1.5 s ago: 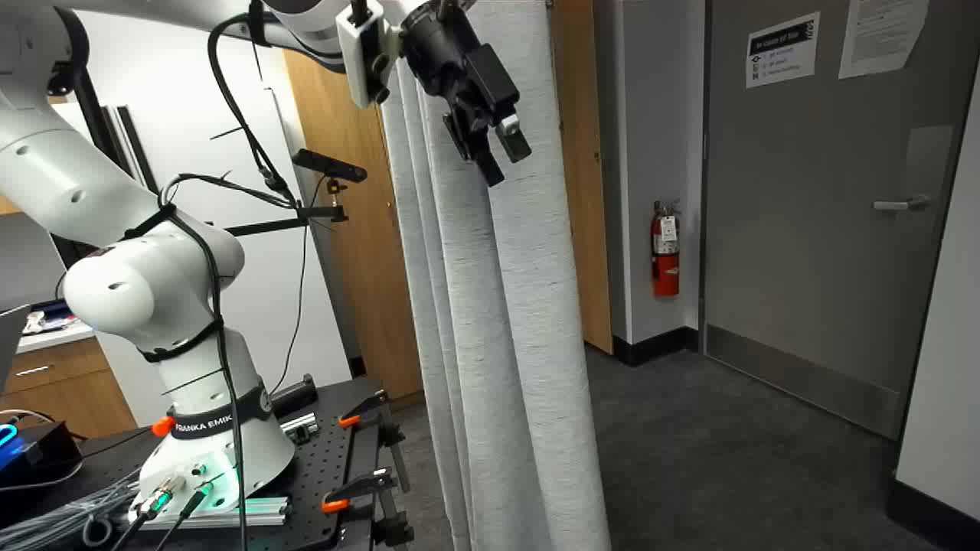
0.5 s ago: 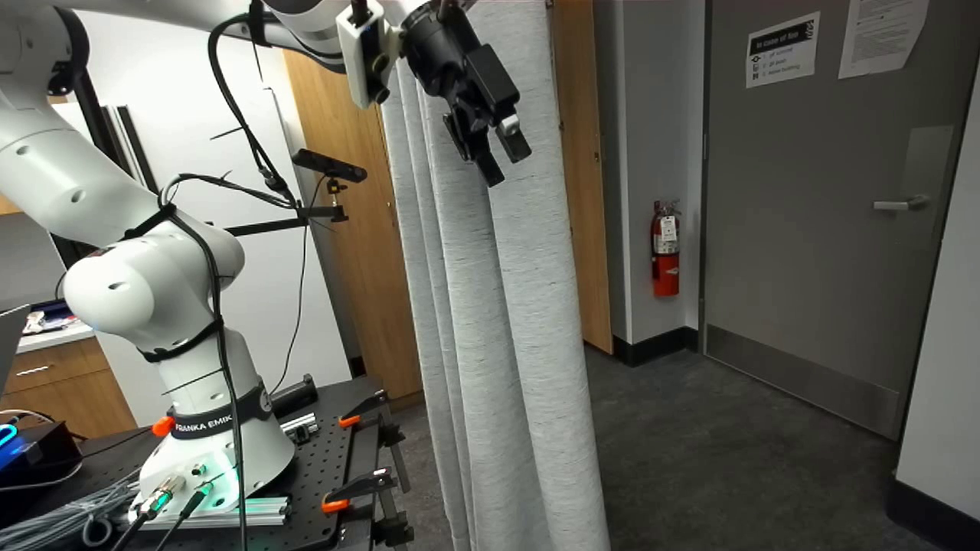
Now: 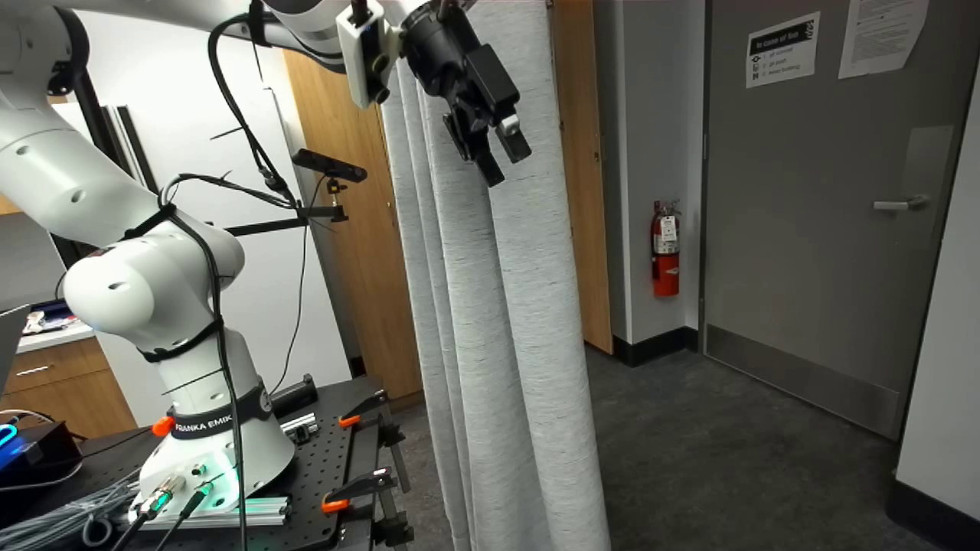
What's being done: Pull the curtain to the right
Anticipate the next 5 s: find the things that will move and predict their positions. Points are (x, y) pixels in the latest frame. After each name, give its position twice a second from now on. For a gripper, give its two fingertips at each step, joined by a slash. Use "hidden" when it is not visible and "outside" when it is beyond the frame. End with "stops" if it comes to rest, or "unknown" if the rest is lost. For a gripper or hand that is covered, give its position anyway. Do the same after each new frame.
gripper: (523, 158)/(499, 183) (523, 158)/(499, 183) (523, 158)/(499, 183) (523, 158)/(499, 183) (557, 126)/(523, 154) (542, 146)/(509, 159) (538, 151)/(505, 164) (526, 163)/(493, 170) (515, 172)/(483, 176) (495, 178)/(462, 180) (535, 152)/(502, 160)

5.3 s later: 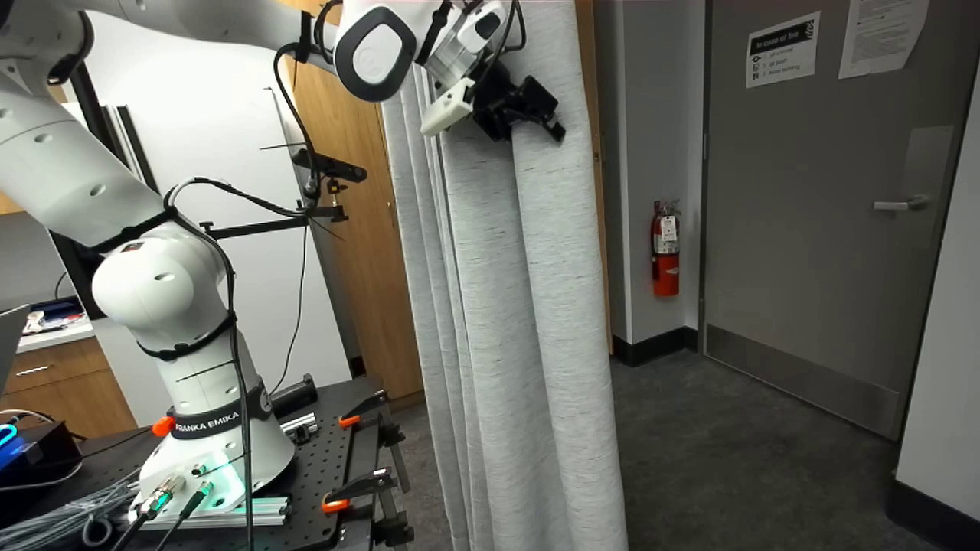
light gray curtain: (507, 271) (516, 271) (516, 271) (517, 269) (539, 266) (606, 268) (516, 275) (694, 268) stops
gripper: (559, 137)/(526, 150) (574, 88)/(542, 110) (576, 67)/(556, 85) (576, 72)/(575, 73) (636, 7)/(635, 8) outside outside outside outside outside outside

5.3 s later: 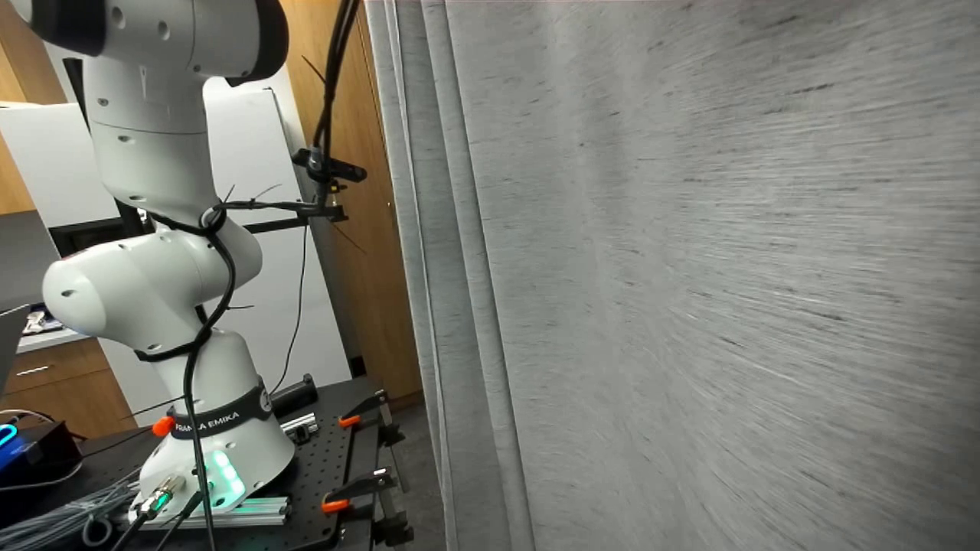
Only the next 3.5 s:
light gray curtain: (694, 268) (694, 268) (694, 268) (691, 268) (649, 263) (605, 262) (586, 263) (651, 264)
gripper: outside outside outside outside/(910, 127) (770, 104)/(703, 129) (637, 137)/(598, 147) (582, 148)/(551, 157) (558, 143)/(530, 155)

